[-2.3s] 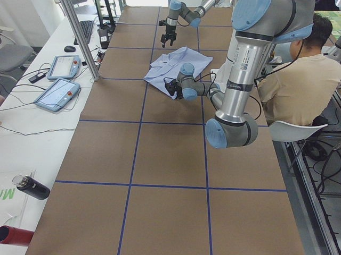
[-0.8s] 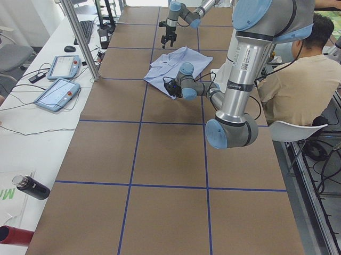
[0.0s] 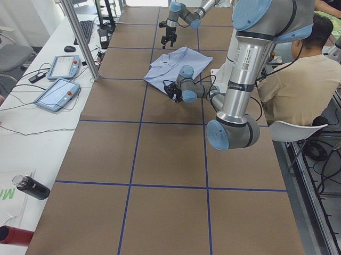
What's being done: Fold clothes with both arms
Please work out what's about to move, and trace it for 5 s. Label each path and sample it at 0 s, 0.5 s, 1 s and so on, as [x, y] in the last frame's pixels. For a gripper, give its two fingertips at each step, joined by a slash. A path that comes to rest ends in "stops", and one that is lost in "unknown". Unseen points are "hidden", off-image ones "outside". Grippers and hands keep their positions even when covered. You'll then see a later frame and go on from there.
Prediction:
light blue shirt: [177, 70] [176, 70] [175, 70] [175, 70] [166, 75] [158, 80] stops
robot's left gripper: [176, 102]/[173, 96] [176, 100]/[173, 95] [174, 96]/[174, 96] [168, 95]/[168, 95] [138, 94]/[138, 94] [121, 89]/[121, 89] [118, 87]/[118, 82] [121, 90]/[120, 85] stops
robot's right gripper: [164, 49]/[172, 47] [165, 49]/[172, 47] [165, 49]/[172, 47] [165, 49]/[172, 48] [164, 49]/[171, 48] [164, 51]/[171, 50] [165, 55]/[172, 54] [171, 61]/[178, 60] [181, 67]/[188, 67] [187, 70]/[194, 69] [188, 70]/[195, 69]

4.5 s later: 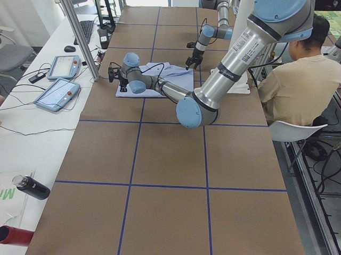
robot's left gripper: [122, 91]/[121, 86] [122, 91]/[121, 86] [122, 92]/[121, 86] [122, 92]/[122, 87] [122, 92]/[122, 87] [122, 92]/[122, 87] [123, 94]/[123, 89] [125, 96]/[124, 90] stops
robot's right gripper: [187, 70]/[194, 69] [188, 70]/[195, 69] [188, 71]/[193, 70] [190, 70]/[191, 70] [189, 69]/[189, 69] [186, 69]/[191, 68] [188, 70]/[192, 66] [192, 71]/[191, 65] [190, 72]/[187, 68] stops

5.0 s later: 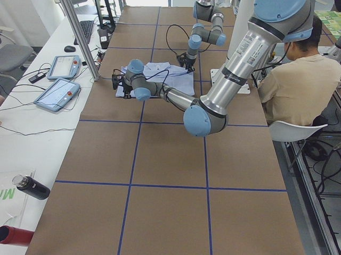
light blue shirt: [156, 80] [158, 79] [160, 78] stops
robot's right gripper: [189, 73]/[187, 69] [187, 70]/[187, 70] [190, 64]/[190, 64] [193, 65]/[192, 65] [190, 66]/[187, 59] [184, 65]/[181, 56] [181, 62]/[177, 53] [176, 66]/[173, 56] [174, 71]/[171, 62] stops

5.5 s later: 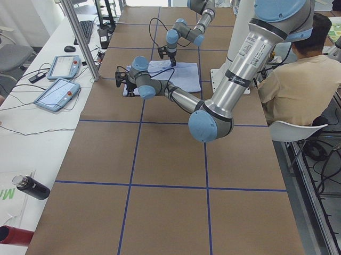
robot's left gripper: [128, 96]/[128, 90] [128, 94]/[127, 88] [128, 93]/[128, 87] [128, 91]/[128, 85] [128, 92]/[128, 86] [128, 92]/[128, 86] [128, 92]/[128, 86] [128, 92]/[128, 86] [129, 91]/[128, 85] stops
robot's right gripper: [174, 66]/[170, 57] [174, 60]/[171, 51] [175, 58]/[173, 49] [180, 61]/[182, 52] [182, 63]/[189, 59] [182, 64]/[191, 62] [185, 66]/[193, 64] [186, 67]/[194, 64] [187, 68]/[193, 66] [189, 68]/[191, 67] [190, 67]/[190, 67]

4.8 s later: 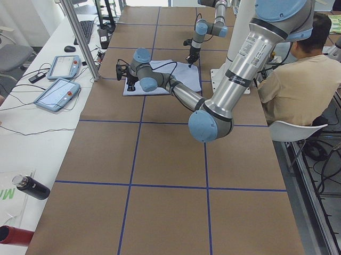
light blue shirt: [163, 78] [163, 78] [163, 78] [163, 78] [163, 78] [163, 78] [160, 77] [157, 77] [152, 79] [148, 78] [145, 77]
robot's left gripper: [129, 90]/[128, 84] [140, 84]/[138, 78] [171, 86]/[168, 80] [194, 93]/[191, 88] [201, 95]/[197, 90] [200, 92]/[199, 91] [200, 80]/[200, 80] [185, 65]/[185, 65] [158, 66]/[158, 66] [139, 76]/[139, 76] [128, 89]/[127, 87]
robot's right gripper: [190, 67]/[190, 67] [192, 66]/[192, 66] [193, 66]/[193, 66] [193, 66]/[194, 66] [194, 66]/[194, 66] [194, 65]/[194, 65] [193, 64]/[194, 64] [184, 55]/[185, 55] [163, 54]/[163, 54] [146, 62]/[146, 62] [132, 61]/[136, 61]

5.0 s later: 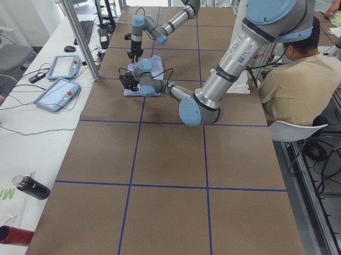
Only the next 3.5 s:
robot's left gripper: [129, 88]/[128, 87] [127, 93]/[121, 82] [128, 102]/[127, 90] [123, 122]/[130, 111] [120, 147]/[131, 135] [115, 165]/[127, 151] [118, 169]/[130, 154] [120, 168]/[132, 153]
robot's right gripper: [134, 63]/[137, 62] [124, 53]/[133, 51] [128, 49]/[134, 46] [136, 34]/[138, 29] [150, 17]/[150, 13] [158, 15]/[157, 11] [158, 14]/[157, 10] [158, 12]/[157, 8]

